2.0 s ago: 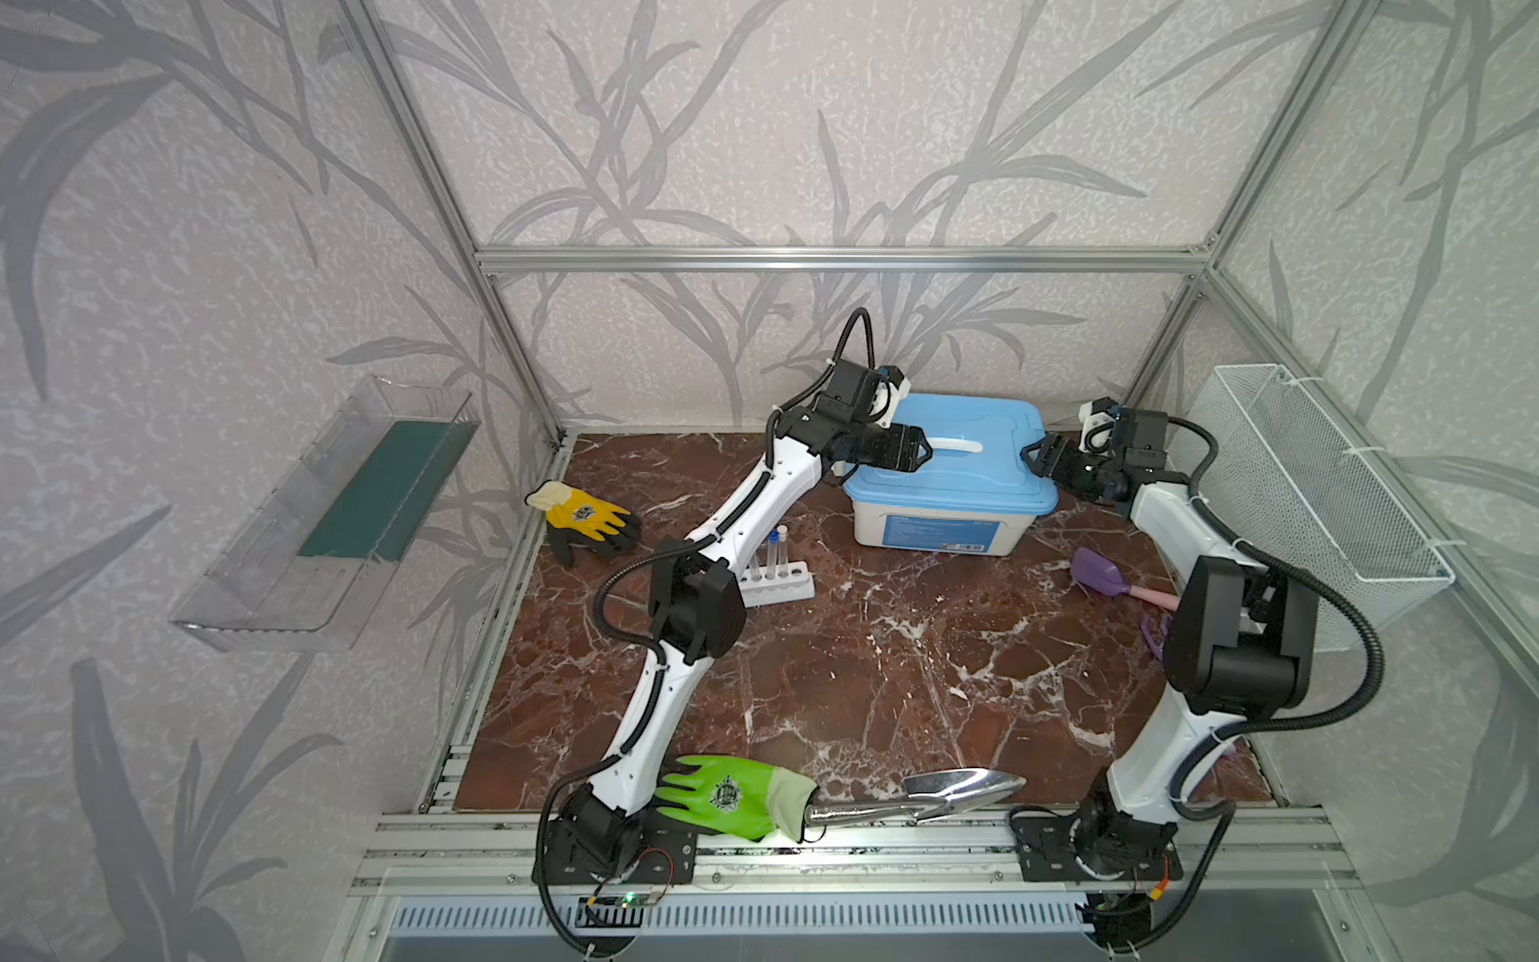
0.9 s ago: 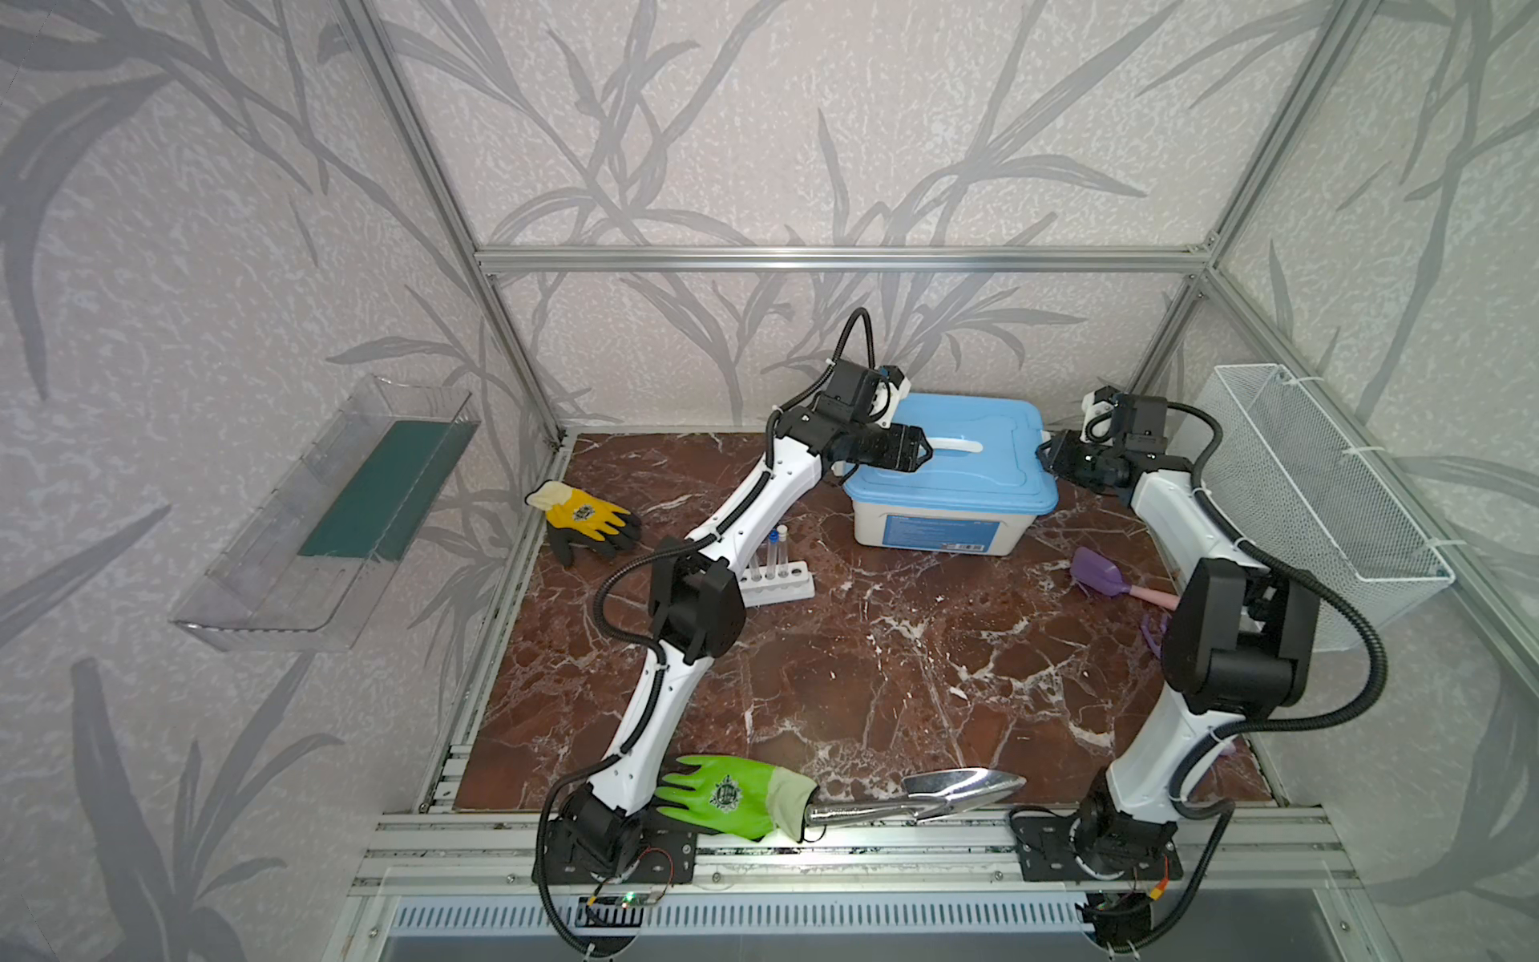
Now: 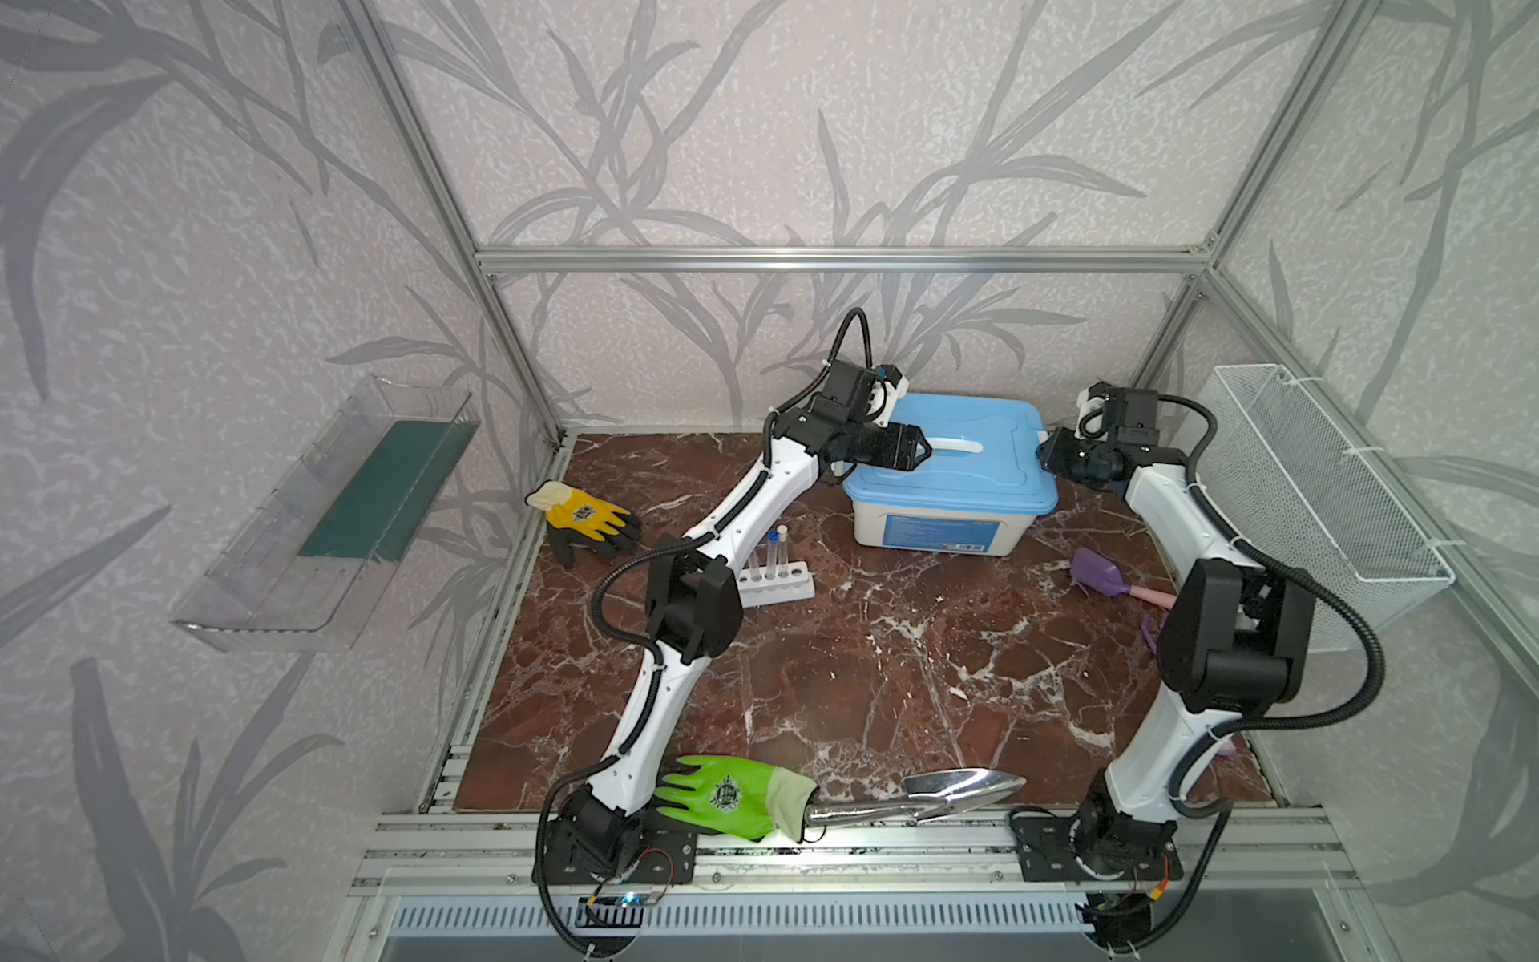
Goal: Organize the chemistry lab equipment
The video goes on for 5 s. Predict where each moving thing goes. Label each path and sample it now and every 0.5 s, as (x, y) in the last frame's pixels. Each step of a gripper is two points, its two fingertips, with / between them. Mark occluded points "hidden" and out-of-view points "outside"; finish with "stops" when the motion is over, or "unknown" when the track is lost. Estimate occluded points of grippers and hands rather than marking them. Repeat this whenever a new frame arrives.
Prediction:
robot's left gripper: (893, 445)/(929, 450) (877, 440)/(914, 442) (843, 416)/(882, 415) (814, 434)/(851, 426) (820, 461)/(855, 449) (832, 458)/(864, 445) (843, 464)/(873, 449) (845, 461)/(868, 450) stops
robot's right gripper: (1038, 450)/(1051, 456) (1032, 449)/(1052, 457) (1034, 440)/(1064, 449) (962, 440)/(1002, 435) (912, 447)/(948, 435) (908, 458)/(943, 447) (903, 459)/(938, 447) stops

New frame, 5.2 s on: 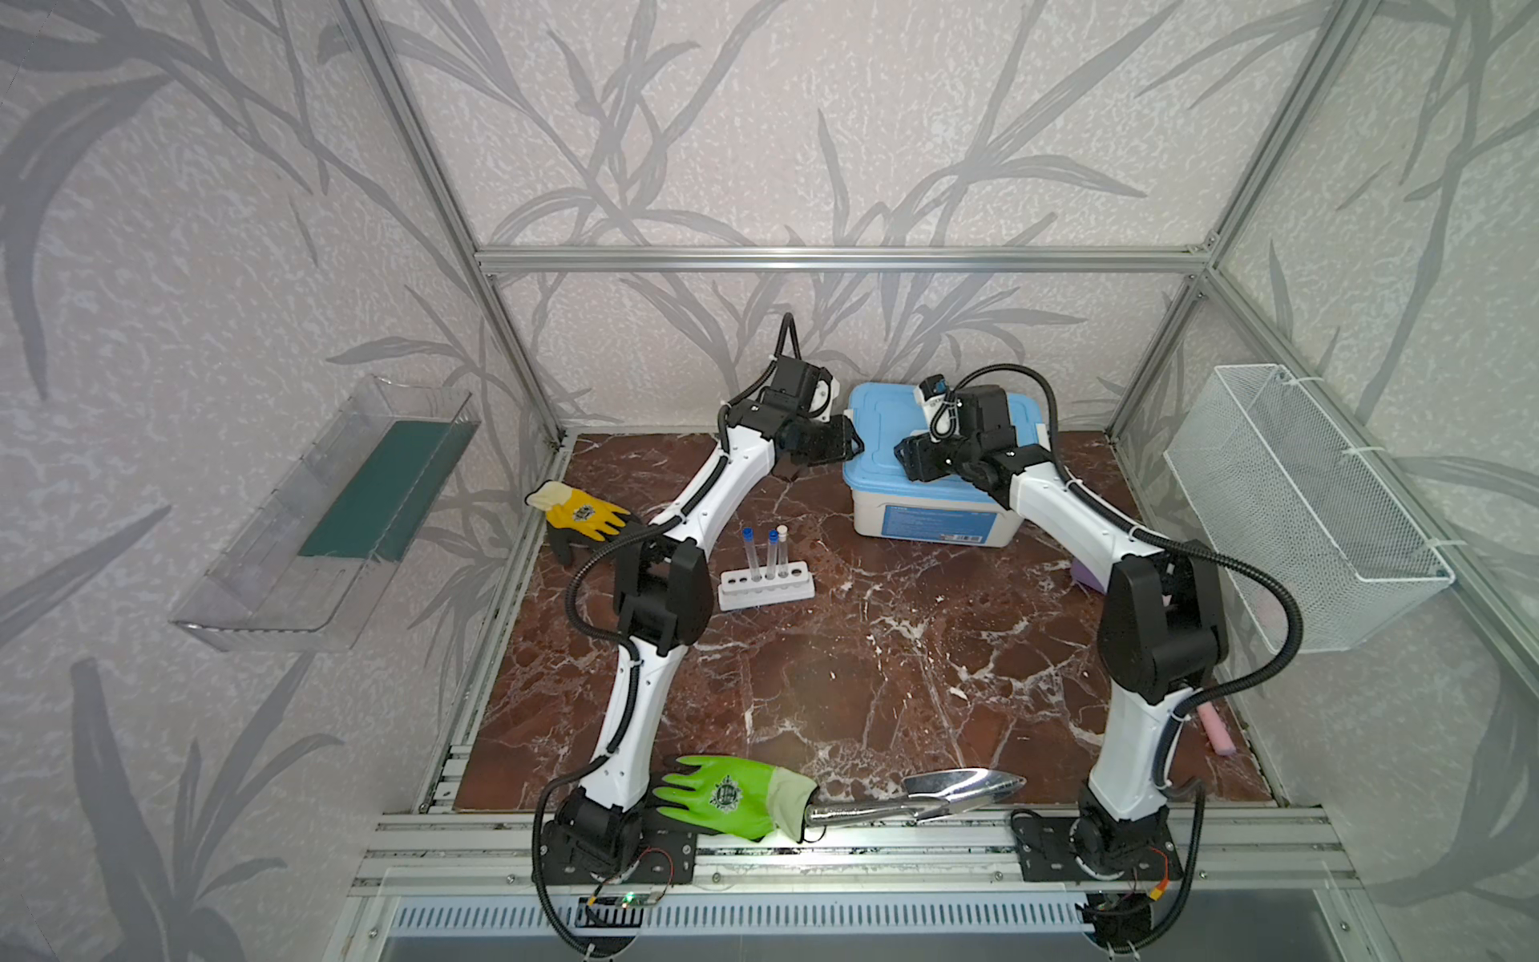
robot's left gripper: (845, 451)/(865, 448) (847, 449)/(865, 447) (846, 449)/(874, 449) (844, 424)/(880, 427) (785, 407)/(830, 416) (690, 481)/(742, 485) (615, 543)/(667, 532) (596, 571)/(645, 558) (592, 571)/(641, 559) (601, 562)/(650, 553) (601, 566)/(659, 557)
robot's right gripper: (897, 451)/(931, 441) (897, 451)/(931, 442) (897, 450)/(931, 440) (898, 451)/(936, 440) (928, 425)/(974, 410) (959, 497)/(1010, 483) (993, 548)/(1048, 544) (999, 548)/(1053, 547) (1007, 567)/(1060, 566) stops

